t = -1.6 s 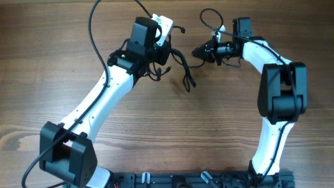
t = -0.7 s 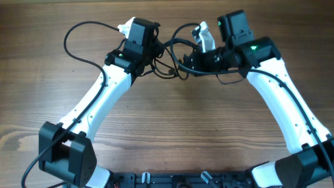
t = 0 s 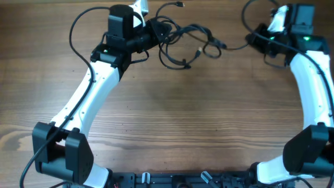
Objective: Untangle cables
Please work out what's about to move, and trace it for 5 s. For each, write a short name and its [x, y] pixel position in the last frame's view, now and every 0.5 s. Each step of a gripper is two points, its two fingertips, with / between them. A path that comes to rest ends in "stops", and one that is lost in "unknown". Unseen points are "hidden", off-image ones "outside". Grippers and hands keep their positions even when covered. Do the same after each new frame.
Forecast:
short black cable: [185, 41] [180, 47] [174, 54] [171, 65] [168, 78] [167, 85] [167, 88] [167, 88] [165, 80] [161, 57] [157, 43]
long black USB cable: [183, 46] [177, 56] [172, 66] [167, 77] [163, 88] [162, 93] [163, 93] [163, 93] [161, 85] [157, 63] [154, 49]
robot's left gripper: [170, 28]/[171, 28] [175, 59]/[176, 59] [155, 56]/[156, 56] [147, 71]/[148, 71] [136, 78]/[161, 76] [132, 75]/[147, 72] [146, 78]/[157, 77] [159, 83]/[160, 83] [156, 76]/[156, 76] [156, 35]/[156, 35] [153, 24]/[153, 24]
robot's right gripper: [249, 35]/[250, 36] [245, 7]/[246, 7] [253, 4]/[253, 4] [237, 27]/[238, 28] [235, 41]/[235, 41] [240, 42]/[241, 42] [228, 45]/[247, 52] [226, 47]/[245, 54] [213, 47]/[231, 51] [198, 49]/[213, 49] [175, 50]/[189, 42]

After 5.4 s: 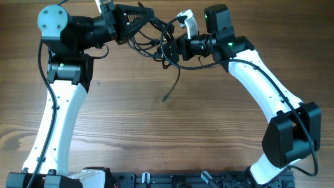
short black cable: [156, 43] [158, 42] [151, 44] [145, 48] [159, 47] [170, 51] [173, 51] [175, 55] [175, 62] [175, 60] [172, 51]
long black USB cable: [153, 49] [155, 48] [148, 49] [141, 52] [161, 52] [182, 55] [192, 53] [198, 58] [198, 68] [199, 64] [191, 54]
robot's left gripper: [152, 13]/[152, 13] [152, 16]/[152, 16] [151, 18]/[151, 18] [150, 17]/[150, 17] [151, 31]/[151, 30] [141, 56]/[141, 56] [134, 57]/[134, 57] [127, 59]/[128, 59] [122, 60]/[123, 60] [124, 64]/[124, 64] [127, 66]/[127, 66]
robot's right gripper: [159, 49]/[171, 43] [171, 41]/[172, 40] [159, 44]/[168, 44] [146, 46]/[153, 46] [175, 42]/[175, 42] [198, 50]/[198, 51] [215, 28]/[215, 28] [224, 39]/[225, 39] [221, 49]/[221, 49] [220, 43]/[221, 43] [225, 42]/[227, 43]

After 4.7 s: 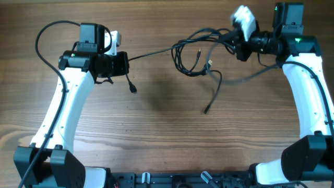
short black cable: [175, 57] [170, 46] [165, 35] [164, 32] [178, 61] [184, 71] [186, 72] [186, 72] [185, 71] [176, 61] [174, 51]
long black USB cable: [199, 60] [185, 49] [171, 39] [163, 36] [178, 67] [185, 79] [186, 79] [186, 79] [186, 78] [175, 68] [171, 58]
robot's left gripper: [127, 66]/[127, 66] [132, 66]/[132, 66] [154, 28]/[154, 28] [154, 4]/[154, 4] [161, 51]/[163, 47] [142, 74]/[157, 69] [167, 80]/[178, 83] [173, 80]/[182, 85] [182, 86]/[183, 86] [173, 43]/[173, 42] [175, 29]/[175, 29]
robot's right gripper: [221, 39]/[221, 38] [236, 40]/[237, 42] [229, 37]/[240, 50] [207, 39]/[220, 44] [193, 43]/[207, 45] [195, 44]/[210, 46] [197, 46]/[213, 48] [197, 49]/[214, 52] [198, 49]/[214, 52] [196, 47]/[210, 49] [192, 45]/[205, 50]

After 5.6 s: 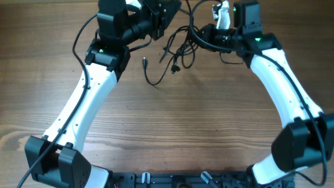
short black cable: [178, 43] [170, 18] [161, 24] [155, 29] [160, 31] [162, 34] [163, 37] [153, 40] [137, 43] [110, 37] [125, 44]
long black USB cable: [177, 51] [170, 22] [163, 29] [159, 36] [164, 41] [173, 49] [183, 58] [202, 64] [223, 62] [209, 63] [198, 66]
robot's left gripper: [180, 1]/[180, 1] outside outside outside outside outside [128, 5]/[128, 5] [106, 9]/[106, 9] outside outside [127, 10]/[127, 10]
robot's right gripper: [192, 38]/[192, 38] [186, 34]/[189, 35] [160, 30]/[166, 31] [153, 26]/[166, 36] [152, 9]/[164, 25] [164, 20]/[165, 22] [175, 50]/[176, 51] [210, 57]/[211, 57] [230, 63]/[231, 64] [205, 61]/[205, 61] [193, 64]/[208, 70]

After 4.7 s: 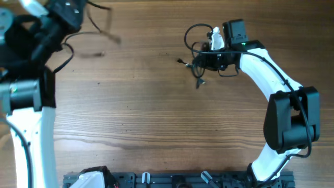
short black cable: [98, 32] [134, 50] [134, 60] [135, 63] [135, 66] [161, 52] [205, 25] [247, 27] [235, 26] [214, 23] [195, 25]
long black USB cable: [198, 64] [198, 67] [204, 70] [204, 70] [204, 70] [204, 69] [205, 66] [207, 66] stops
robot's left gripper: outside [140, 22]/[140, 22] [133, 32]/[133, 32] [141, 34]/[141, 33] [142, 37]/[142, 31] [115, 54]/[127, 34] [102, 54]/[123, 37] stops
robot's right gripper: [194, 62]/[199, 63] [193, 64]/[209, 70] [187, 53]/[204, 48] [153, 56]/[164, 40] [155, 41]/[155, 40] [166, 51]/[167, 51] outside outside outside outside outside

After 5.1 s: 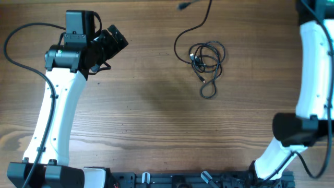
short black cable: [191, 27] [160, 25] [210, 11] [231, 21] [203, 23] [186, 23] [266, 15] [283, 18] [292, 34] [292, 15] [295, 17]

